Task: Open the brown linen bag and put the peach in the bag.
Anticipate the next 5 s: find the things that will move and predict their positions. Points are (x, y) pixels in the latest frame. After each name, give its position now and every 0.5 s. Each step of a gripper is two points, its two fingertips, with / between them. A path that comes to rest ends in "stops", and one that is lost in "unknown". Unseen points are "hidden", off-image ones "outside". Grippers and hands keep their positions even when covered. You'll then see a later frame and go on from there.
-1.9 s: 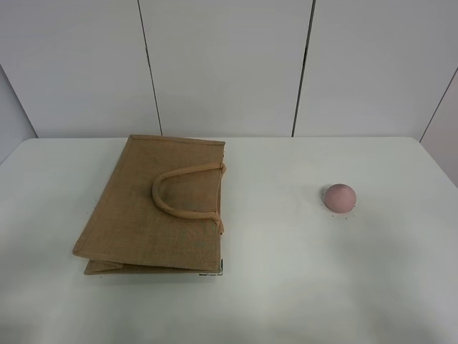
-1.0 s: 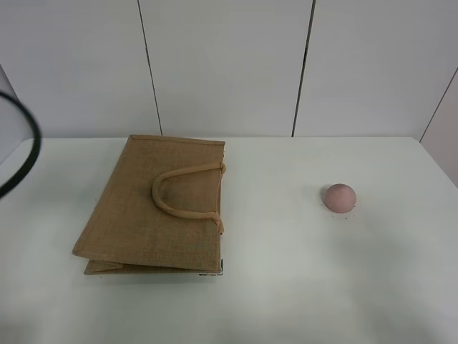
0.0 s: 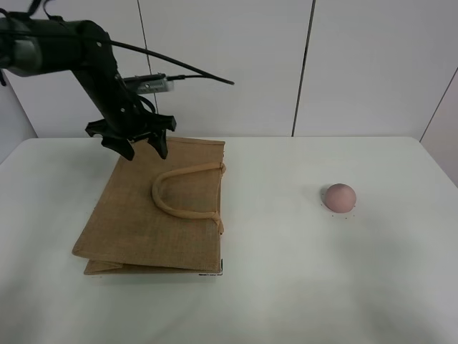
brown linen bag: (157, 206) (157, 206) (158, 207) (157, 207) (158, 201) (160, 185) (162, 175) (165, 174) stops
pink peach: (340, 198) (340, 198) (340, 198) (340, 198) (340, 198) (340, 198) (340, 198) (340, 198) (340, 198) (337, 181) (276, 116)
left gripper: (131, 160)/(165, 158) (138, 189)/(169, 191) (142, 199)/(172, 202) (155, 197)/(161, 198) (142, 127)/(149, 129) (130, 72)/(137, 74) (121, 40)/(129, 41) (122, 37)/(131, 38) (124, 37)/(132, 39) (123, 35)/(131, 37) (121, 33)/(130, 34)
right gripper: outside outside outside outside outside outside (379, 173)/(437, 169) (335, 182)/(381, 179) (322, 200)/(360, 197) (331, 186)/(343, 180) (271, 121)/(280, 115)

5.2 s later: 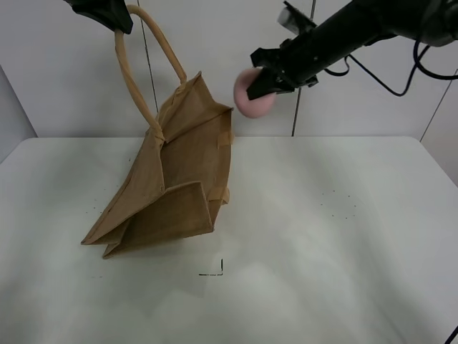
brown linen bag: (169, 172) (169, 172) (169, 172) (170, 174) (170, 175) (171, 176) (171, 176) (171, 176) (171, 176) (171, 177) (173, 180)
pink peach: (254, 92) (194, 128) (183, 155) (178, 165) (173, 175) (170, 183) (170, 183) (170, 183) (170, 183) (170, 184) (172, 187)
left gripper: (121, 32)/(130, 34) (121, 32)/(130, 34) (121, 32)/(130, 34) (121, 32)/(130, 34) (121, 32)/(130, 34) (122, 32)/(130, 34) (122, 32)/(130, 34) (122, 32)/(130, 34) (122, 32)/(130, 34) (123, 34)/(131, 36) (128, 44)/(136, 46)
right gripper: (249, 98)/(258, 92) (190, 135)/(198, 129) (175, 165)/(184, 158) (214, 158)/(235, 151) (254, 152)/(286, 145) (295, 154)/(336, 147) (341, 191)/(383, 184) (387, 228)/(430, 220) (415, 251)/(457, 242) outside outside

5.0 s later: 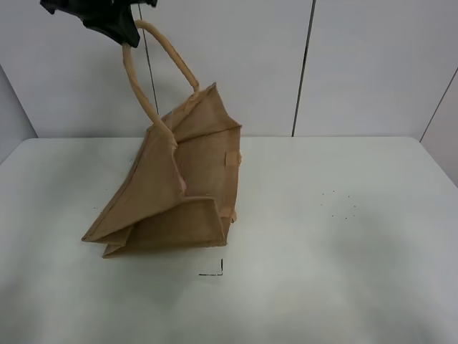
brown linen bag: (173, 181) (178, 199) stops
left gripper: (128, 45)/(136, 47) (165, 145)/(172, 146) (133, 148)/(151, 149) (101, 151)/(130, 151) outside outside outside outside outside outside outside

